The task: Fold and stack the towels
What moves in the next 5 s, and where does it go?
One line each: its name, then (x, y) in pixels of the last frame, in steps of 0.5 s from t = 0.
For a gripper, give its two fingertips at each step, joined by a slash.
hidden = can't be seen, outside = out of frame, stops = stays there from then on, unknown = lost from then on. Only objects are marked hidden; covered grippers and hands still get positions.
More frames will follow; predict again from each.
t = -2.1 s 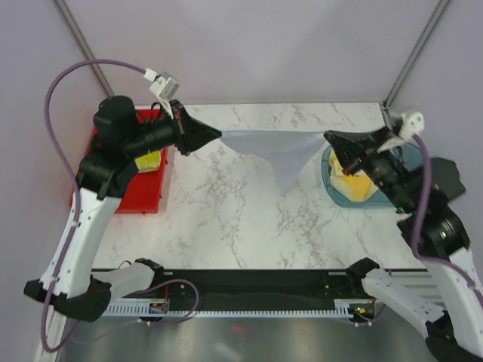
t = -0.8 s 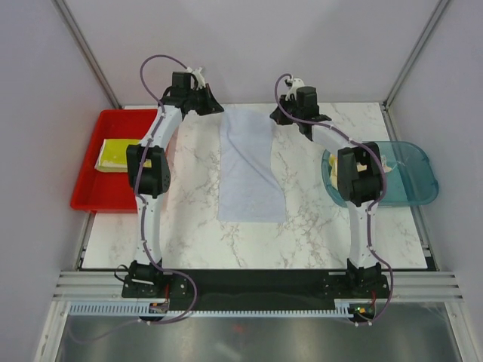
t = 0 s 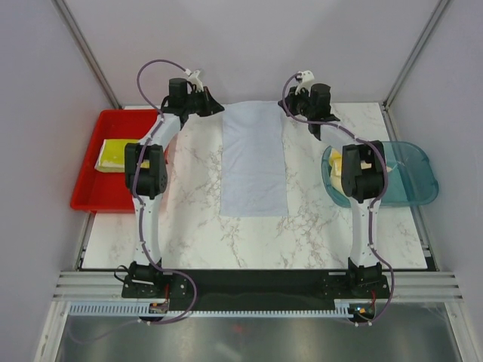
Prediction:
pale blue towel: (254, 160) (254, 169) (254, 182) (255, 184) (255, 187) (255, 188) (256, 190) (256, 192) (256, 194) stops
robot's left gripper: (224, 109)/(224, 109) (222, 125)/(222, 125) (222, 162)/(222, 162) (222, 181)/(222, 181) (221, 190)/(221, 190) (222, 185)/(222, 185) (222, 201)/(222, 201) (221, 204)/(221, 204) (218, 198)/(218, 198) (203, 202)/(219, 202) (208, 202)/(223, 202)
robot's right gripper: (280, 103)/(280, 103) (287, 117)/(287, 117) (287, 170)/(287, 170) (287, 188)/(287, 188) (288, 193)/(288, 193) (287, 185)/(287, 185) (289, 209)/(289, 209) (287, 208)/(287, 208) (284, 215)/(284, 215) (277, 226)/(282, 225) (280, 210)/(288, 211)

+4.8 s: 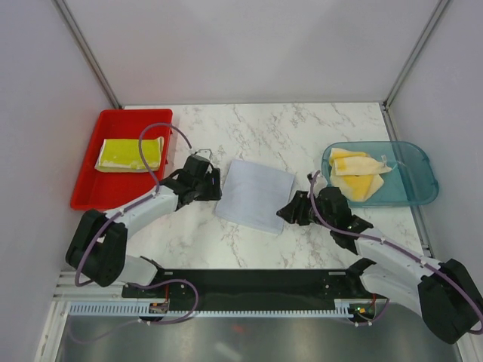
robot's left gripper: (205, 194)/(221, 194) (214, 207)/(219, 207) (210, 218)/(222, 216) (234, 172)/(241, 171) (227, 169)/(234, 168) (231, 164)/(239, 162) (228, 166)/(235, 164) (226, 162)/(237, 160) (223, 161)/(232, 162) stops
robot's right gripper: (277, 213)/(285, 213) (289, 200)/(297, 201) (300, 185)/(306, 186) (277, 212)/(279, 213) (279, 218)/(281, 218) (280, 169)/(280, 169) (284, 169)/(284, 169) (277, 161)/(286, 160) (282, 161)/(290, 158) (282, 165)/(287, 163) (281, 164)/(285, 163)

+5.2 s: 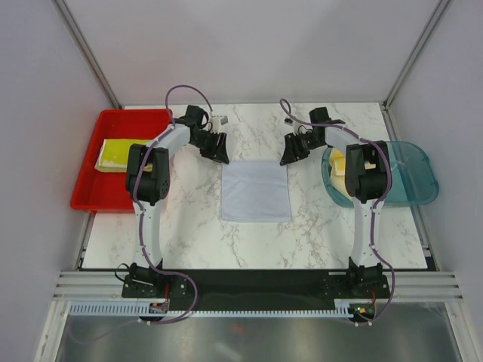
robot's left gripper: (221, 161)/(228, 163) (220, 160)/(228, 162) (222, 161)/(228, 162) (222, 162)/(228, 163) (225, 163)/(225, 163) (227, 157)/(227, 157) (224, 162)/(224, 162) (231, 162)/(231, 162) stops
robot's right gripper: (281, 164)/(286, 162) (283, 164)/(285, 163) (282, 162)/(285, 161) (282, 162)/(285, 161) (284, 162)/(284, 162) (289, 155)/(289, 155) (291, 161)/(291, 161) (293, 160)/(293, 160) (295, 161)/(295, 161) stops

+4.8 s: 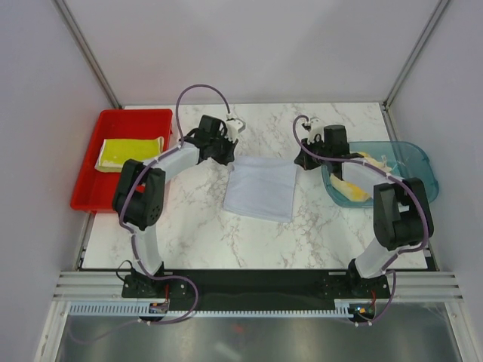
pale blue towel: (260, 189) (261, 192) (260, 199) (260, 203) (261, 204) (261, 204) (258, 203) stops
robot's left gripper: (233, 159)/(233, 159) (231, 165)/(231, 165) (228, 184)/(228, 184) (229, 195)/(229, 195) (221, 193)/(229, 198) (230, 203)/(238, 205) (223, 202)/(233, 201) (222, 199)/(233, 199) (219, 212)/(230, 211) (222, 215)/(233, 213) (223, 214)/(232, 213)
robot's right gripper: (296, 161)/(296, 161) (296, 170)/(296, 170) (293, 191)/(293, 191) (293, 211)/(293, 211) (288, 217)/(293, 217) (292, 211)/(297, 212) (281, 192)/(287, 192) (287, 188)/(297, 189) (290, 199)/(299, 203) (290, 203)/(298, 207) (289, 202)/(295, 205)

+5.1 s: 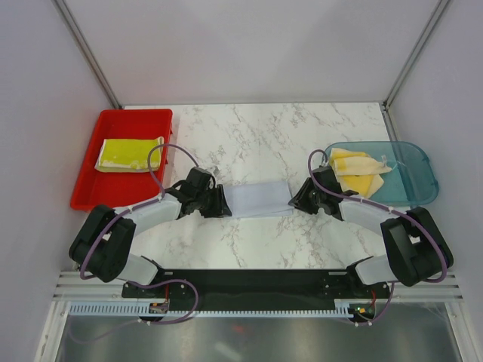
robot's left gripper: (224, 214)/(231, 213) (227, 207)/(227, 207) (223, 210)/(223, 210) (224, 209)/(224, 209) (228, 208)/(228, 208) (221, 206)/(228, 205) (232, 183)/(240, 182) (237, 198)/(242, 197) (230, 200)/(237, 198) (232, 191)/(239, 189) (222, 180)/(235, 179)
robot's right gripper: (290, 202)/(294, 205) (291, 203)/(291, 203) (289, 212)/(289, 212) (292, 210)/(292, 210) (296, 226)/(296, 226) (293, 227)/(296, 229) (297, 216)/(297, 216) (294, 209)/(294, 209) (283, 195)/(283, 195) (287, 217)/(287, 217) (286, 217)/(287, 217)

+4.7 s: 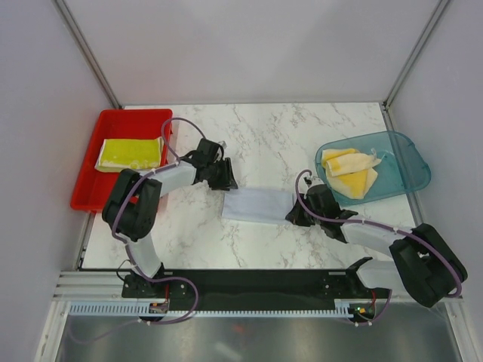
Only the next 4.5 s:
pale blue towel: (258, 205) (258, 205) (258, 205) (242, 196) (221, 185) (190, 167) (162, 151) (149, 149) (138, 151) (135, 153)
robot's left gripper: (229, 188)/(237, 187) (215, 195)/(229, 194) (223, 205)/(234, 204) (232, 204)/(232, 204) (218, 191)/(218, 191) (162, 154)/(162, 154) (134, 144)/(134, 144) (118, 144)/(118, 144) (112, 153)/(112, 153) (109, 155)/(109, 155)
robot's right gripper: (287, 217)/(287, 217) (278, 201)/(284, 201) (274, 192)/(289, 190) (275, 192)/(290, 190) (276, 194)/(291, 192) (275, 196)/(290, 194) (268, 199)/(284, 197) (266, 194)/(282, 191) stops

